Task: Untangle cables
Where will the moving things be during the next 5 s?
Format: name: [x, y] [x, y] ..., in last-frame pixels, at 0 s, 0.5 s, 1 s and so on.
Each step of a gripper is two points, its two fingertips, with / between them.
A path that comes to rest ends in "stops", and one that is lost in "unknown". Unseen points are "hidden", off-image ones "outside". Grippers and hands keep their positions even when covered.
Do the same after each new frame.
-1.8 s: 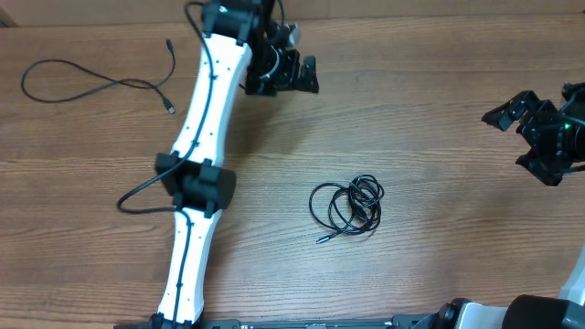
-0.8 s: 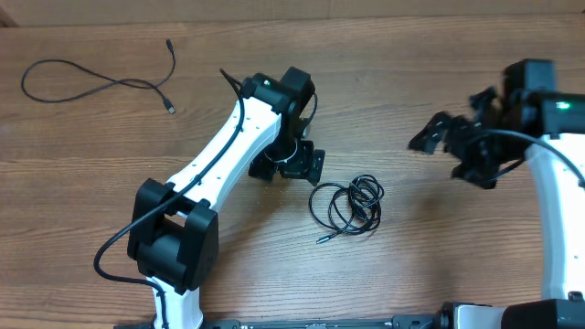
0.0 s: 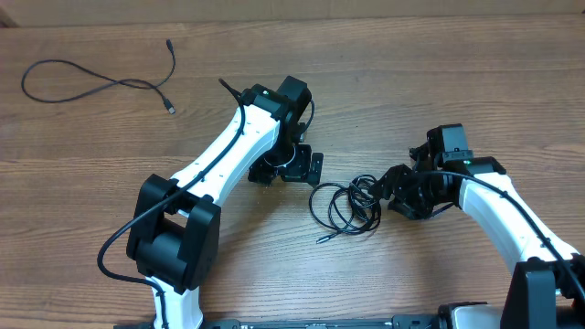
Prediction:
thick black cable: [345, 209] [345, 209] [344, 205] [344, 201] [352, 166] [351, 136] [360, 117] [365, 105] [387, 132] [423, 147] [411, 142]
thin coiled black cable: [365, 196] [364, 196] [365, 190] [367, 183] [365, 138] [354, 105] [384, 72] [424, 56] [463, 94] [444, 101] [423, 96]
robot's left gripper: [270, 183]/[313, 184] [270, 183]/[313, 184] [270, 183]/[313, 184] [270, 184]/[313, 185] [295, 179]/[335, 177] [308, 171]/[346, 168] [293, 174]/[308, 172] [252, 162]/[254, 162] [221, 163]/[224, 162] [246, 159]/[265, 152] [320, 145]/[331, 138]
robot's right gripper: [372, 192]/[388, 205] [371, 191]/[382, 200] [369, 194]/[379, 202] [371, 188]/[371, 188] [374, 122]/[374, 122] [358, 102]/[358, 102] [404, 54]/[404, 54] [443, 36]/[443, 36] [485, 88]/[485, 88] [457, 83]/[457, 83] [418, 75]/[418, 75]

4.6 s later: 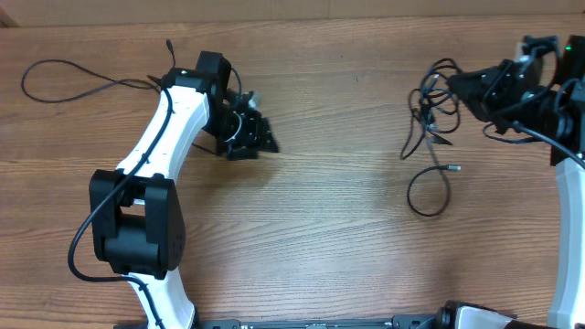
thick black cable: [431, 149] [406, 141] [382, 132] [372, 127] [377, 134] [348, 121] [334, 97] [345, 80] [356, 62] [366, 82] [274, 92]
thin coiled black cable: [437, 101] [419, 94] [402, 88] [394, 85] [408, 105] [344, 140] [294, 152] [293, 150] [292, 148] [259, 171] [246, 180]
robot's left gripper: [260, 155]/[279, 149] [330, 146]/[341, 138] [355, 156]/[368, 140] [364, 149]/[372, 137] [365, 142]/[365, 141] [342, 107]/[342, 106] [372, 29]/[372, 29] outside outside outside outside
robot's right gripper: [447, 83]/[447, 83] [414, 74]/[414, 74] [409, 68]/[409, 68] [401, 69]/[401, 69] [413, 81]/[413, 81] [466, 105]/[481, 123] [438, 100]/[463, 124] [431, 96]/[456, 120] [396, 101]/[423, 119] [384, 98]/[415, 114] [364, 113]/[396, 123]

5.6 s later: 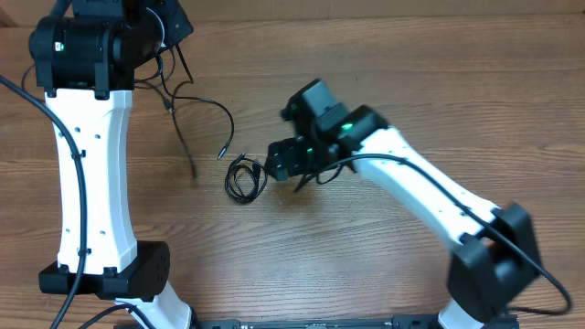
thick black cable: [190, 109] [189, 109] [191, 111] [192, 112] [192, 113] [199, 113] [257, 113] [311, 133] [320, 152] [317, 142] [322, 144]
thin coiled black cable: [246, 180] [246, 180] [252, 185] [292, 165] [331, 145] [374, 140] [368, 164] stops
robot's left gripper: [168, 24]/[168, 24] [167, 33]/[167, 33] [167, 34]/[167, 34] [167, 37]/[167, 37] [168, 45]/[168, 45] [189, 45]/[189, 45] [271, 58]/[271, 58] [314, 78]/[314, 78] [328, 95]/[328, 95] [325, 101]/[325, 101] [261, 77]/[308, 86]
robot's right gripper: [269, 169]/[302, 163] [222, 188]/[251, 176] [233, 190]/[248, 184] [243, 186]/[243, 186] [313, 157]/[313, 157] [378, 127]/[387, 128] [375, 114]/[414, 126] [350, 97]/[392, 107] [332, 76]/[373, 81] [352, 71]/[352, 71] [350, 72]/[350, 72]

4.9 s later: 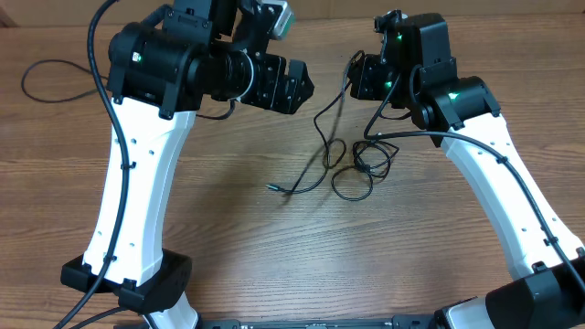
thick black cable: [324, 143] [315, 148] [316, 148] [316, 147] [313, 146] [306, 130] [256, 116] [194, 127] [136, 139] [106, 144] [145, 136]
robot's left gripper: [264, 80]/[308, 89] [283, 86]/[326, 99] [309, 105]/[345, 121] [323, 105]/[339, 112] [336, 96]/[336, 96] [318, 79]/[318, 79] [294, 53]/[294, 53] [200, 62]/[200, 62] [118, 96]/[118, 96] [69, 122]/[69, 122] [136, 82]/[136, 82]
robot's right gripper: [351, 71]/[351, 71] [339, 76]/[339, 76] [340, 74]/[340, 74] [340, 76]/[340, 76] [344, 83]/[344, 83] [331, 93]/[367, 100] [382, 81]/[423, 99] stops

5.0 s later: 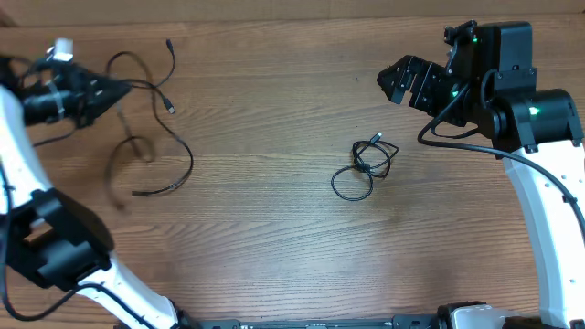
thick black cable: [145, 136] [207, 73] [151, 134] [133, 159] [99, 149] [95, 150] [95, 151] [95, 151] [90, 151] [73, 146] [67, 144]
robot's left gripper: [136, 82]/[136, 82] [151, 35]/[151, 35] [119, 101]/[119, 100] [84, 155]/[84, 155] [29, 146]/[29, 145] outside/[8, 154] [25, 166]/[40, 152] [27, 181]/[42, 168] [29, 172]/[29, 172] outside outside/[14, 154]
robot's right gripper: [382, 79]/[423, 96] [382, 82]/[423, 98] [382, 83]/[423, 100] [382, 84]/[423, 101] [382, 88]/[423, 103] [382, 88]/[423, 103] [382, 92]/[423, 107] stops

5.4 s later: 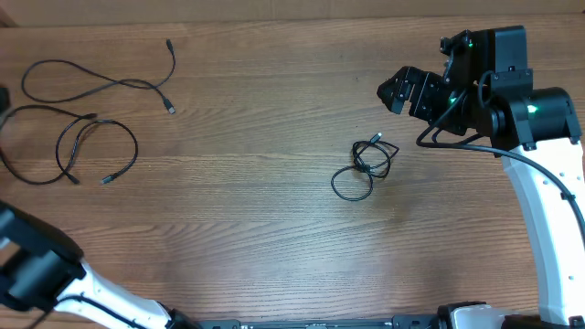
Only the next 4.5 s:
thick black cable: [67, 144] [67, 144] [67, 144] [70, 144] [78, 143] [82, 137] [87, 144] [91, 150] [89, 151] [85, 150]
robot's left gripper: outside/[3, 83] [40, 117]/[69, 99] [64, 142]/[90, 129] [53, 157]/[78, 147] [81, 150]/[81, 150] [83, 128]/[83, 128] [97, 141]/[98, 141] [100, 155]/[101, 154] [97, 173]/[117, 154] [97, 158]/[122, 127]

